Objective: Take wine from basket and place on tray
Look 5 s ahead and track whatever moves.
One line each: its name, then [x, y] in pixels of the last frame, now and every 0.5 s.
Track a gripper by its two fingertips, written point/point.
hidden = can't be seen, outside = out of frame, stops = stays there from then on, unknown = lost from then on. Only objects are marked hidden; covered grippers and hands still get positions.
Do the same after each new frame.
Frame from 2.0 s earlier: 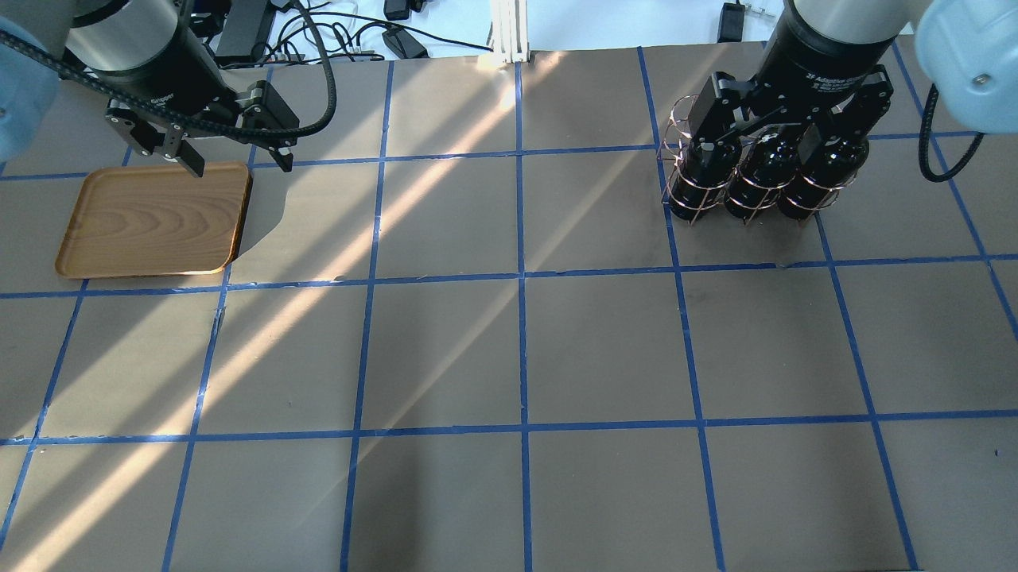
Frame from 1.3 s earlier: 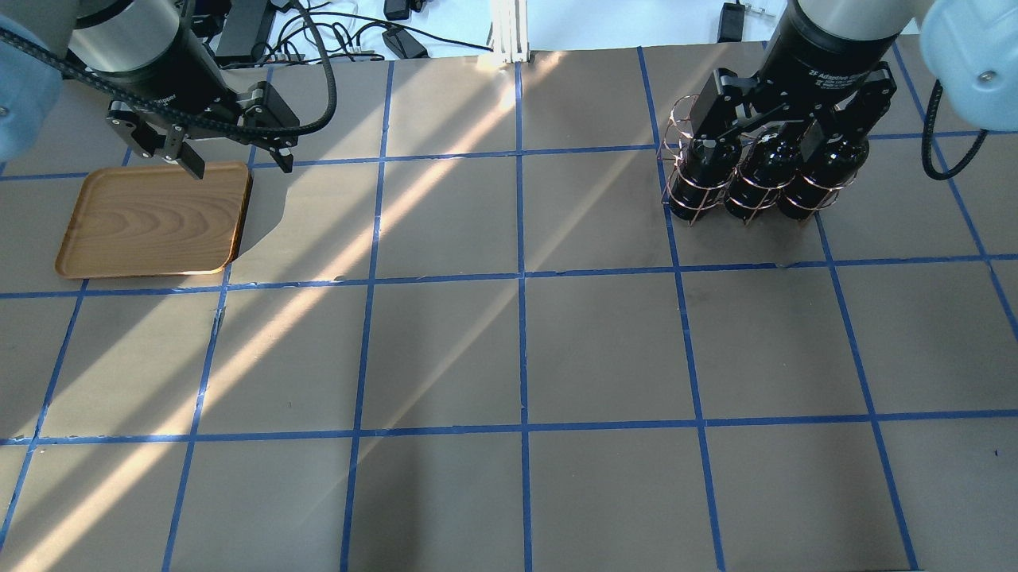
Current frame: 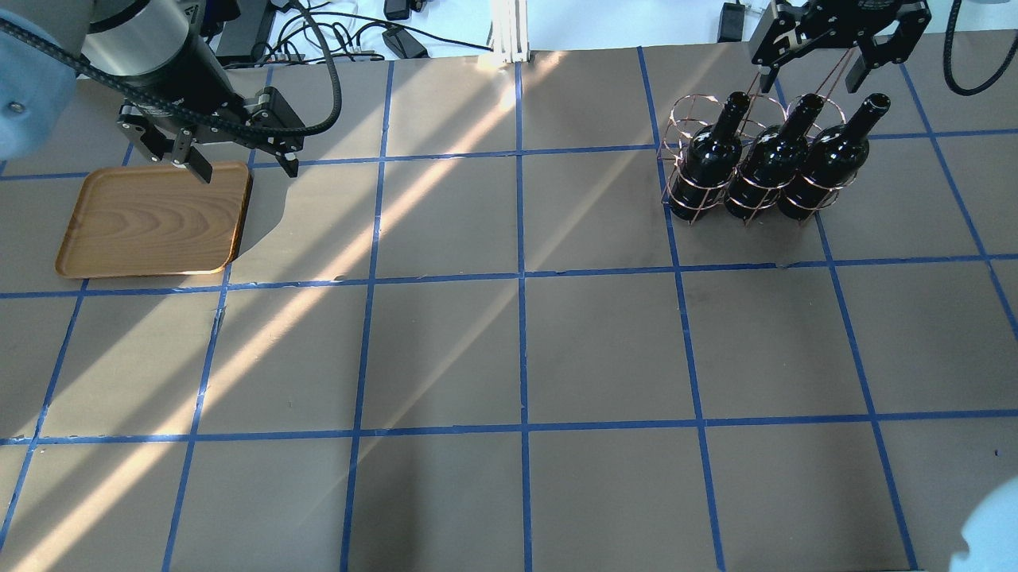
dark wine bottle: [770, 164] [770, 164] [773, 155] [776, 146] [769, 146] [746, 163] [722, 180] [622, 195] [517, 214] [466, 249] [438, 271]
robot's left gripper: [211, 175]/[291, 169] [215, 182]/[294, 177] [215, 185]/[294, 180] [214, 185]/[294, 180] [214, 185]/[293, 180] [215, 185]/[294, 179] [206, 185]/[287, 180] [196, 197]/[281, 192] [199, 198]/[283, 193] [196, 197]/[280, 192] [175, 192]/[259, 187]
robot's right gripper: [770, 84]/[851, 84] [768, 99]/[839, 98] [778, 115]/[832, 113] [792, 112]/[816, 112] [817, 57]/[845, 56] [844, 57]/[876, 57] [754, 127]/[783, 128] [618, 142]/[644, 147] [507, 169]/[531, 176] [449, 211]/[472, 217] [420, 233]/[444, 240]

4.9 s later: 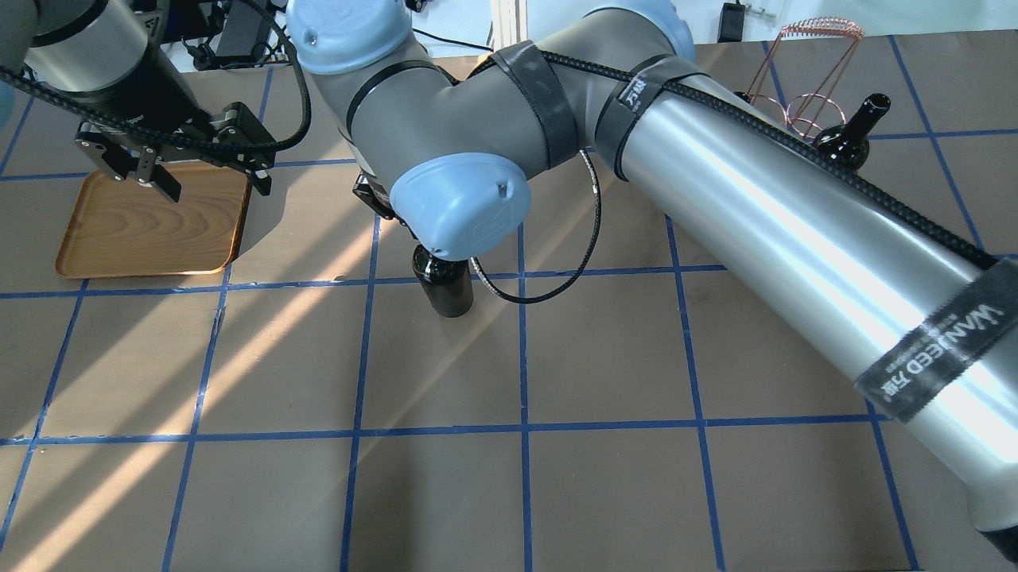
robot's left gripper: [180, 193]/[264, 187] [172, 192]/[255, 187] [169, 192]/[253, 188] [165, 194]/[248, 188] [164, 194]/[247, 188] [164, 190]/[248, 185] [212, 171]/[294, 169] [320, 178]/[396, 176] [375, 213]/[446, 216] [381, 230]/[443, 235] [392, 237]/[428, 239]
robot's right gripper: [426, 231]/[449, 237] [410, 231]/[433, 239] [409, 233]/[432, 240] [408, 232]/[432, 240] [385, 213]/[453, 234] [467, 185]/[546, 201] [611, 158]/[698, 165] [667, 172]/[756, 175] stops

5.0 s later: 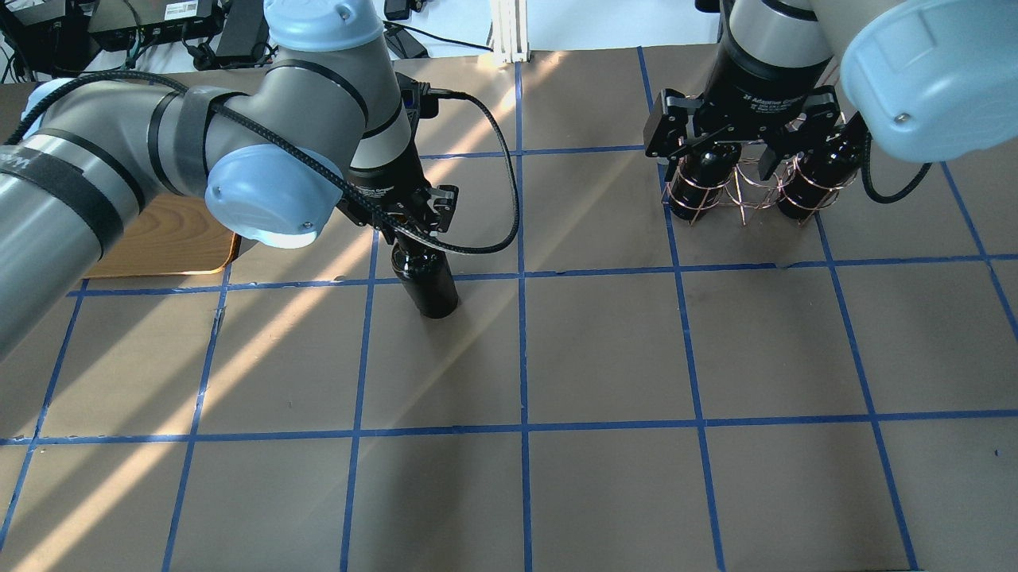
dark wine bottle: [423, 270] [398, 245] [372, 220] [347, 196] [235, 182] [132, 173] [123, 175] stops
robot's left gripper: [392, 237]/[428, 240] [395, 239]/[425, 241] [390, 222]/[414, 224] [312, 155]/[338, 156] [163, 117]/[187, 118] [61, 125]/[84, 127] [45, 128]/[66, 131] [50, 135]/[71, 139] [50, 136]/[71, 139] [51, 137]/[72, 140] [24, 126]/[77, 135]

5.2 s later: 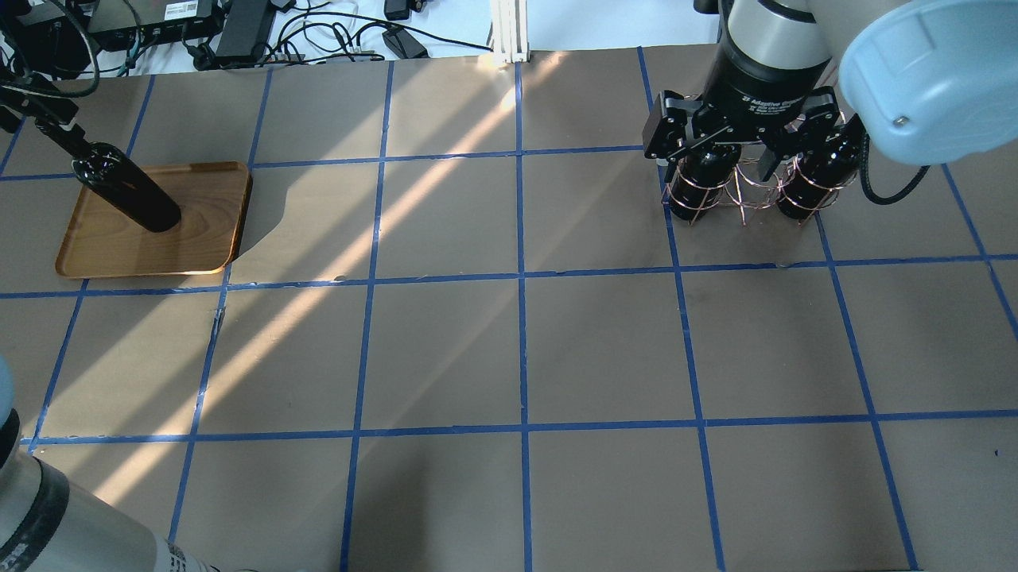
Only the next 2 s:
robot's left gripper: [12, 124]/[71, 134] [13, 132]/[84, 130] [136, 115]/[216, 110] [237, 134]/[319, 130] [251, 145]/[333, 142]

